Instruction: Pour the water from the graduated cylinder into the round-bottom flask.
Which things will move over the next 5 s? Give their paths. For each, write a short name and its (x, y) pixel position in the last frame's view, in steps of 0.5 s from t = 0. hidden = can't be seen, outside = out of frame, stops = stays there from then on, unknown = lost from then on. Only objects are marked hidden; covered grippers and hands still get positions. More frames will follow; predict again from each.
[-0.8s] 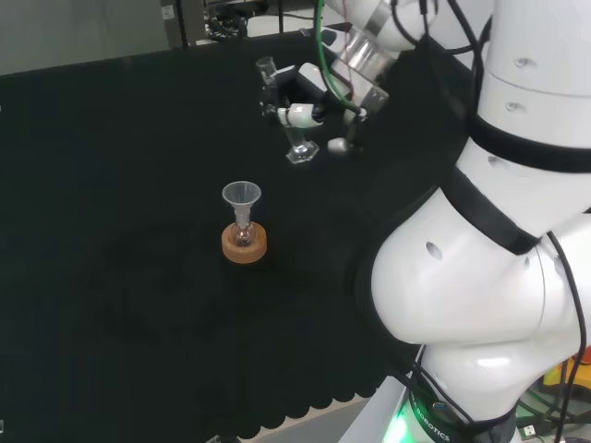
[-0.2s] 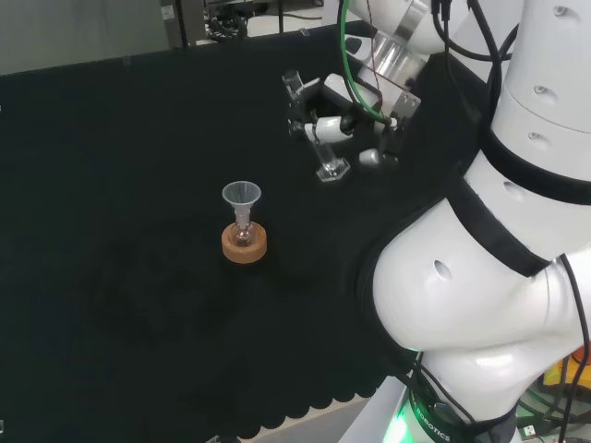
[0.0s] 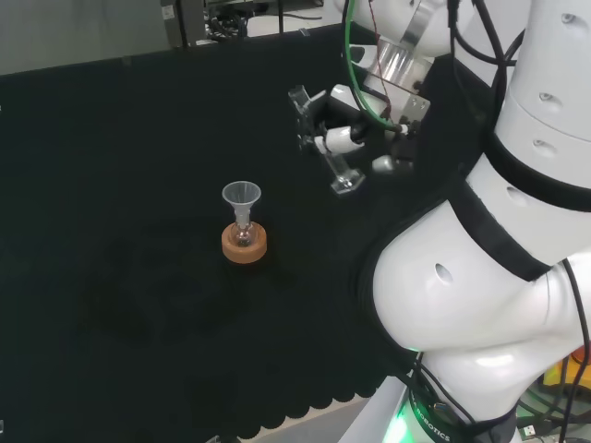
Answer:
clear glass graduated cylinder: (324, 139) (343, 164) (298, 174) (326, 179) (341, 182) (338, 185) (328, 188) (317, 189) (312, 188) (310, 186) (308, 185)
robot's hand: (301, 142) (324, 174) (282, 186) (297, 198) (330, 197) (325, 199) (312, 204) (304, 207) (299, 207) stops

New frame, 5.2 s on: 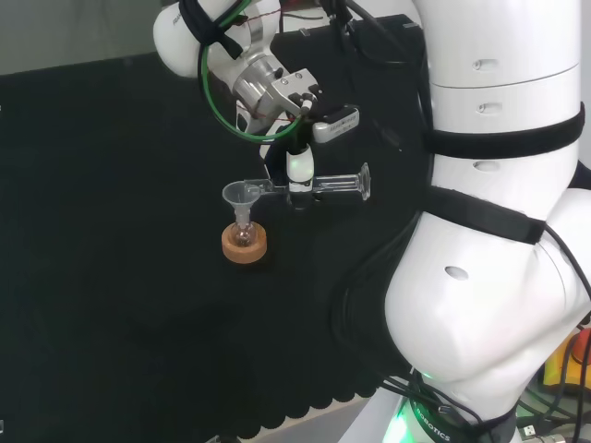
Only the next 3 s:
clear glass graduated cylinder: (307, 185) (307, 181) (307, 177) (308, 174) (308, 172) stops
robot's hand: (299, 205) (300, 202) (300, 198) (300, 195) (304, 193) (300, 191) (298, 184)

